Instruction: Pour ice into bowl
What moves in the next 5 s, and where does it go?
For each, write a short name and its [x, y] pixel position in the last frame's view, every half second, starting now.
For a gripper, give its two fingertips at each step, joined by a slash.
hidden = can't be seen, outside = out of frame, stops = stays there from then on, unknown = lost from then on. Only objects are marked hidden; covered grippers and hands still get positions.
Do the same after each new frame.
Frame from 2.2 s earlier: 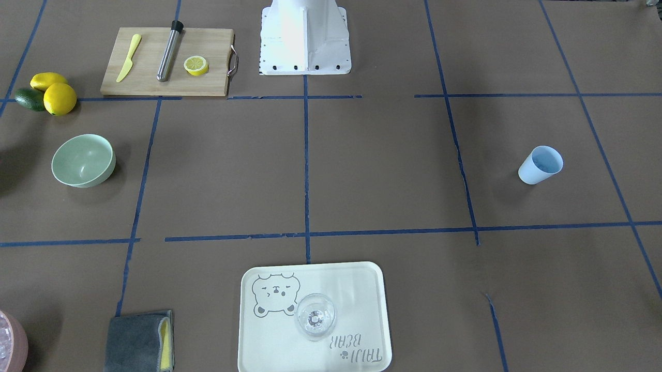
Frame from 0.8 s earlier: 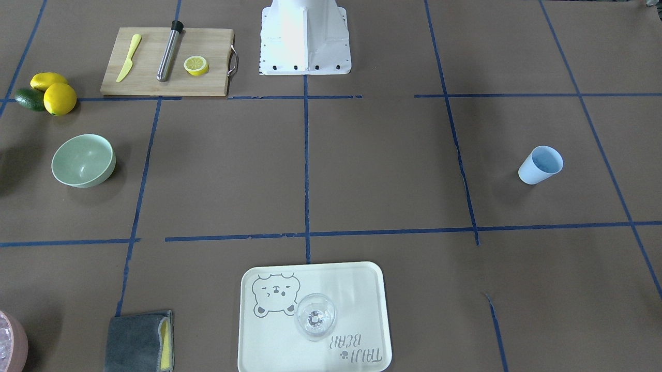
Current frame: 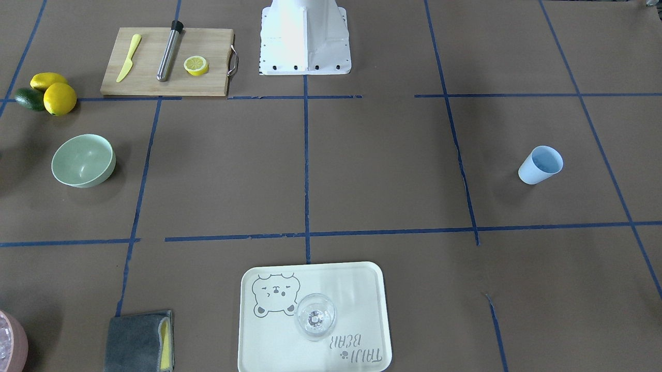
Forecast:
green bowl: [84, 161] [84, 161] [84, 161] [84, 161] [85, 161] [87, 159] [101, 159] [154, 160] [207, 162] [257, 164] [299, 169]
robot's right gripper: outside [3, 144]/outside [52, 157]/[15, 161] [68, 171]/[40, 175] [67, 167]/[43, 171] [63, 166]/[55, 167] [66, 161]/[64, 161] [88, 154]/[86, 154] [159, 160]/[157, 160] [252, 176]/[250, 176] [297, 177]/[295, 177]

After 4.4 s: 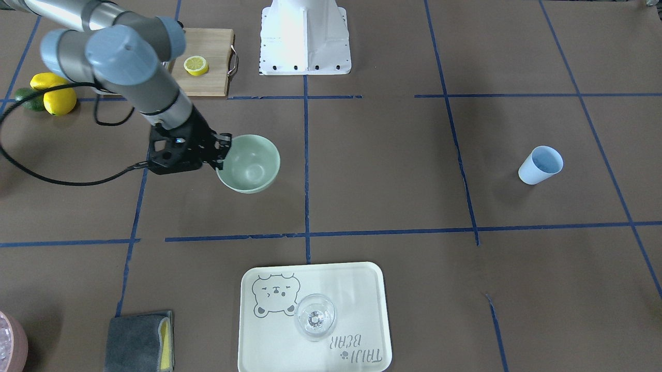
green bowl: [248, 163] [290, 168] [329, 173] stops
robot's left gripper: outside outside outside outside outside outside outside outside outside/[628, 155] [615, 173]/[576, 162] [591, 170]/[553, 164]
robot's right gripper: [232, 171]/[230, 171] [292, 179]/[290, 179] [302, 175]/[301, 175] [302, 176]/[299, 176] [308, 179]/[287, 180] [266, 197]/[224, 198] [124, 193]/[72, 200] outside outside stops

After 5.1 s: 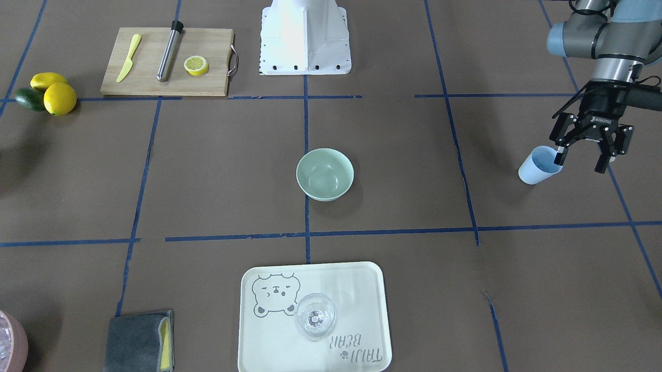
light blue cup: [540, 165] [540, 165] [540, 165] [540, 165] [540, 165] [540, 165] [541, 165] [541, 165] [540, 163] [535, 159] [505, 159]
robot's left gripper: [589, 168]/[552, 162] [580, 161]/[543, 159] [573, 159]/[538, 159] [564, 158]/[531, 158] [559, 160]/[526, 161] [552, 167]/[520, 169] [549, 170]/[517, 172] [544, 173]/[513, 175] [541, 174]/[519, 175] [534, 171]/[510, 170] [504, 172]/[478, 169]

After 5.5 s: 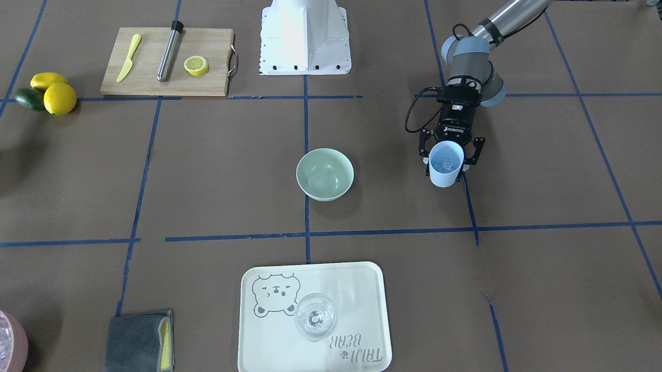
light blue cup: [446, 163] [405, 172] [380, 173] [370, 171] [371, 167] [371, 164] [368, 159] [366, 155] [368, 158] [369, 160] [398, 163]
clear ice cubes: [445, 166] [404, 174] hidden hidden hidden hidden hidden [324, 179] stops
robot's left gripper: [455, 180]/[428, 175] [410, 190]/[384, 188] [393, 188]/[372, 189] [381, 182]/[371, 185] [382, 176]/[378, 182] [378, 170]/[381, 177] [374, 163]/[379, 171] [374, 160]/[379, 169] [376, 158]/[379, 167] [384, 166]/[376, 175] [391, 185]/[370, 183]

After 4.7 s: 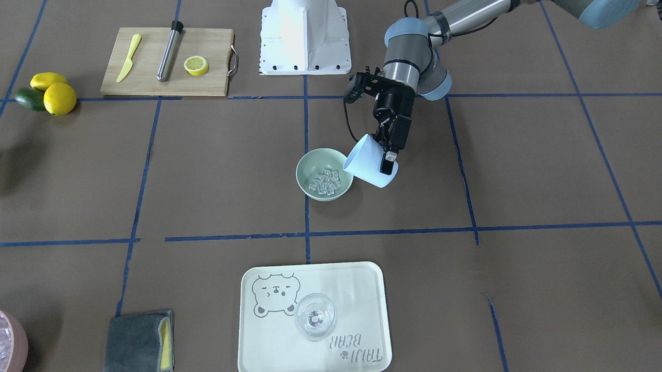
light blue cup: [369, 161] [412, 165] [456, 168] [509, 169] [547, 168] [553, 168] [558, 168] [554, 166] [547, 163] stops
robot's left gripper: [385, 173]/[373, 179] [401, 188]/[377, 183] [455, 191]/[426, 184] [508, 183]/[480, 177] [563, 184]/[537, 182] [579, 182]/[553, 182] [555, 179]/[531, 177] [549, 177]/[525, 175] [543, 174]/[520, 172] [547, 170]/[514, 168] [557, 167]/[523, 165]

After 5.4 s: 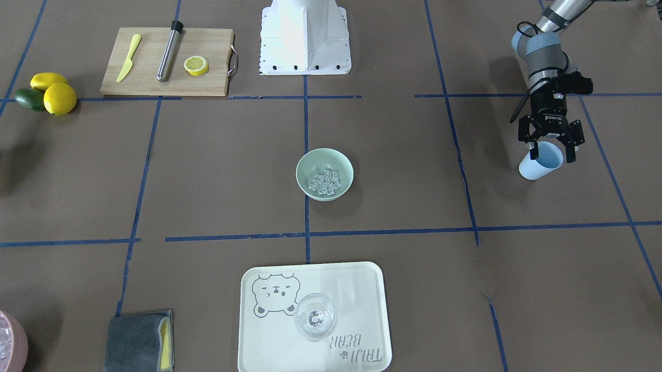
robot's left gripper: [565, 161]/[531, 158] [568, 154]/[530, 149] [583, 175]/[539, 168] [647, 191]/[594, 181] outside outside outside stops
robot's right gripper: outside outside outside outside outside outside outside [71, 145]/[17, 158] [208, 141]/[163, 147] [277, 158]/[237, 160] [308, 173]/[273, 174]

